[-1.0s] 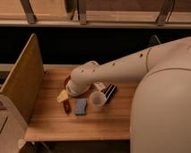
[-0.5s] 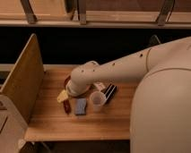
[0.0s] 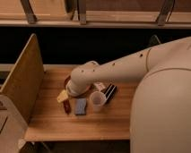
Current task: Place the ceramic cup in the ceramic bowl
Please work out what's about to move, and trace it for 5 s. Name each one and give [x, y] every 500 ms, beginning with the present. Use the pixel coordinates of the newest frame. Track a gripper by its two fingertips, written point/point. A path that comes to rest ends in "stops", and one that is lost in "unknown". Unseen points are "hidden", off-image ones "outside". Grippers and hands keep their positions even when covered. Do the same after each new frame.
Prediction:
robot's right gripper: [60, 102]/[78, 92] [60, 102]/[78, 92] [60, 102]/[78, 92] [64, 103]/[82, 92] [75, 99]/[92, 87] [75, 98]/[93, 86] [78, 99]/[97, 89] [79, 106]/[97, 96] [79, 111]/[97, 102] [86, 111]/[95, 107] [90, 103]/[91, 102]

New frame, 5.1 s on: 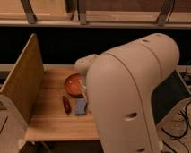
translucent white cup: [95, 100] [93, 85] [90, 79] [93, 79] hidden hidden hidden hidden hidden hidden hidden
robot's right gripper: [90, 101]/[91, 101] [87, 89]/[88, 88] [83, 83]/[84, 82] [88, 84]/[89, 84] [88, 78]/[89, 77] [83, 80]/[84, 79] [76, 80]/[77, 79] [75, 82]/[76, 81] [72, 86]/[79, 78] [69, 88]/[81, 75] [69, 88]/[81, 75]

